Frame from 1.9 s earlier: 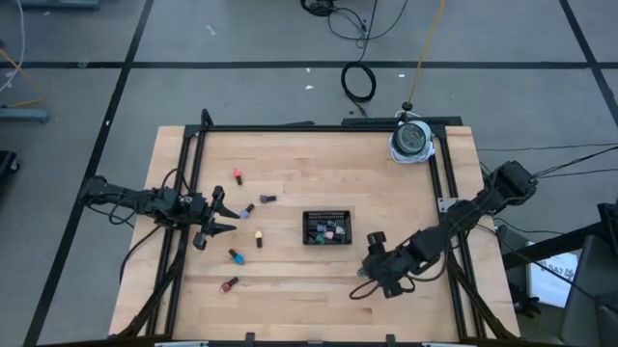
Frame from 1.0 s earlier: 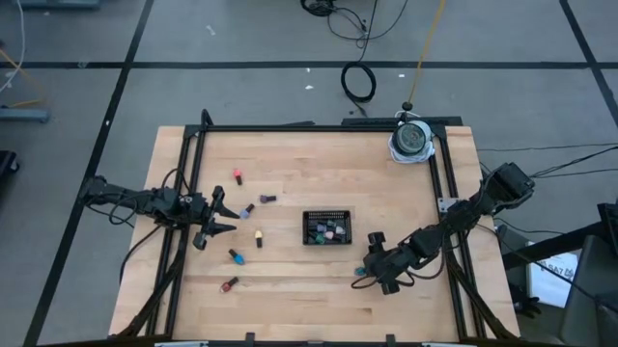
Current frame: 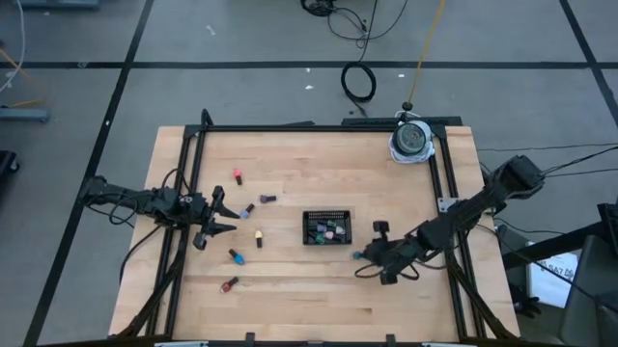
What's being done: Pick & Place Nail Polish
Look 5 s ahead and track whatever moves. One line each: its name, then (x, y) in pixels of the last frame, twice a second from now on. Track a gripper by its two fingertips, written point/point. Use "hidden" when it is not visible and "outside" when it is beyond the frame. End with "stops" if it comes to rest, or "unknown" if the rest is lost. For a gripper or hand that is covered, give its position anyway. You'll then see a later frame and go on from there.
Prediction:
teal nail polish bottle: (360, 255) (357, 226) (385, 252) (397, 263) (408, 274) (412, 279) (412, 279) (414, 280) (413, 280) (396, 275) (362, 262)
robot's right gripper: (364, 256)/(364, 254) (357, 230)/(357, 227) (382, 254)/(380, 251) (410, 282)/(407, 280) (410, 282)/(407, 280) (410, 282)/(407, 280) (410, 282)/(407, 280) (411, 284)/(408, 282) (411, 284)/(408, 282) (409, 285)/(406, 283) (359, 264)/(358, 261)

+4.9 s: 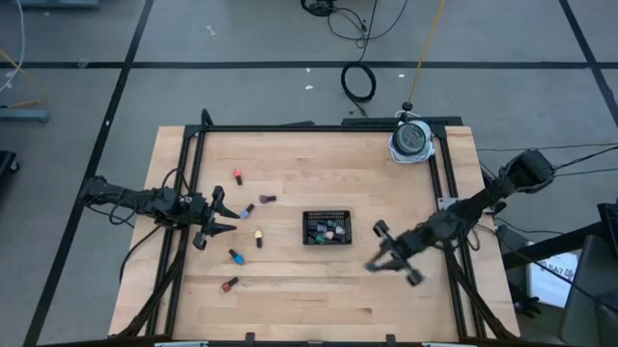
teal nail polish bottle: (371, 266) (329, 245) (324, 230) stops
robot's left gripper: (240, 218)/(237, 228) (240, 218)/(237, 228) (240, 218)/(237, 228) (240, 218)/(237, 228) (240, 218)/(237, 228) (240, 218)/(237, 228) (240, 218)/(237, 227) (241, 208)/(240, 217) (232, 174)/(235, 179) (238, 183)/(246, 187) (230, 178)/(247, 180)
robot's right gripper: (373, 270)/(371, 267) (334, 248)/(334, 245) (326, 228)/(326, 226) (326, 230)/(326, 220) (343, 236)/(339, 225) (379, 218)/(376, 206) (387, 218)/(385, 205) stops

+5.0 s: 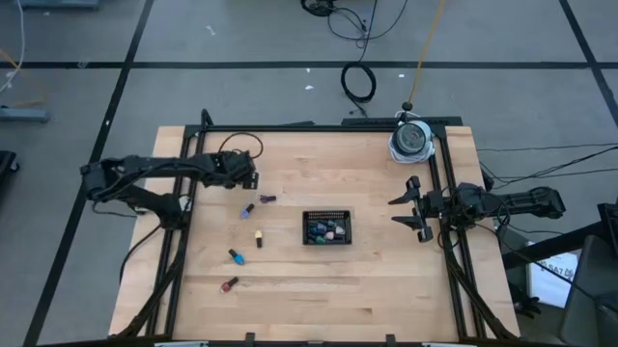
pink nail polish bottle: hidden hidden hidden hidden hidden hidden hidden (275, 191) (263, 234) (260, 243) (261, 245)
robot's left gripper: (230, 178)/(247, 180) (233, 177)/(249, 178) (229, 182)/(245, 183) (229, 185)/(244, 186) (235, 185)/(240, 185) (241, 178)/(244, 178) (269, 159)/(270, 160) (286, 179)/(287, 181) (267, 236)/(264, 240) (264, 245)/(262, 248) (266, 252)/(264, 255)

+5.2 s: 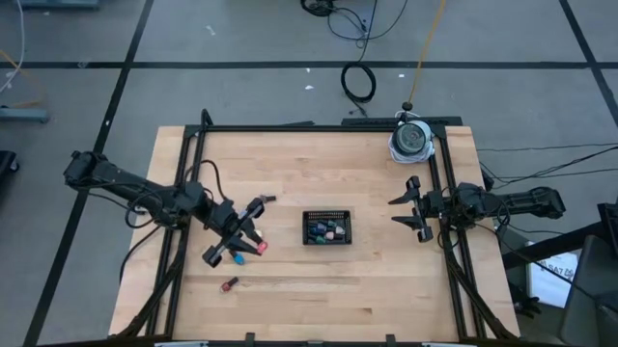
pink nail polish bottle: (261, 249) (264, 242) (276, 215) (290, 195) (313, 205) (333, 221) (338, 223) stops
robot's left gripper: (266, 250)/(263, 253) (268, 242)/(266, 245) (265, 239)/(263, 242) (287, 187)/(288, 189) (314, 208)/(314, 210) (329, 221)/(329, 223) (332, 220)/(332, 222) (331, 216)/(331, 223) (314, 195)/(316, 203) (274, 177)/(280, 185) (264, 186)/(271, 201)

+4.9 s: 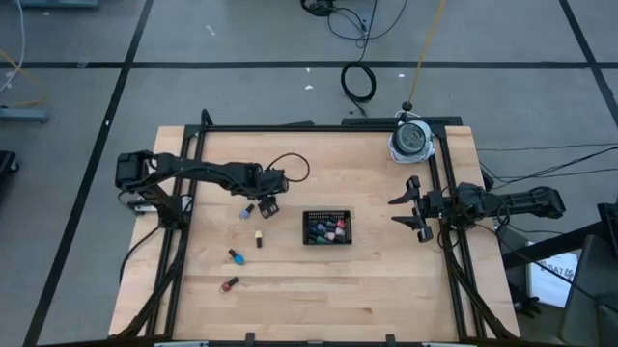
robot's left gripper: (262, 185)/(270, 199) (274, 190)/(278, 203) (272, 196)/(274, 206) (272, 200)/(273, 202) (273, 198)/(274, 200) (270, 196)/(273, 203) (265, 196)/(268, 205) (266, 198)/(267, 200) (279, 189)/(279, 191) (305, 184)/(305, 186) (318, 200)/(317, 202)

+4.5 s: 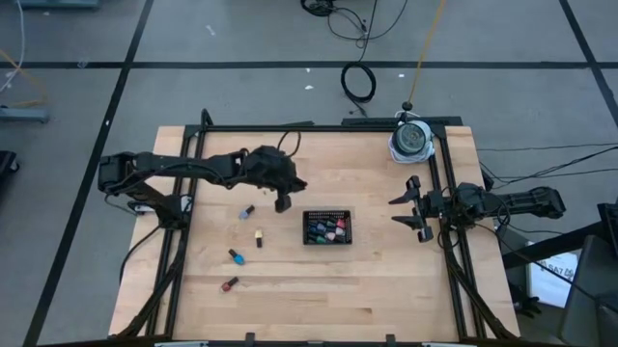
robot's left gripper: (305, 184)/(305, 186) (318, 200)/(317, 202) (309, 234)/(307, 236) (295, 255)/(292, 257) (295, 259)/(292, 261) (297, 256)/(294, 258) (300, 252)/(298, 254) stops

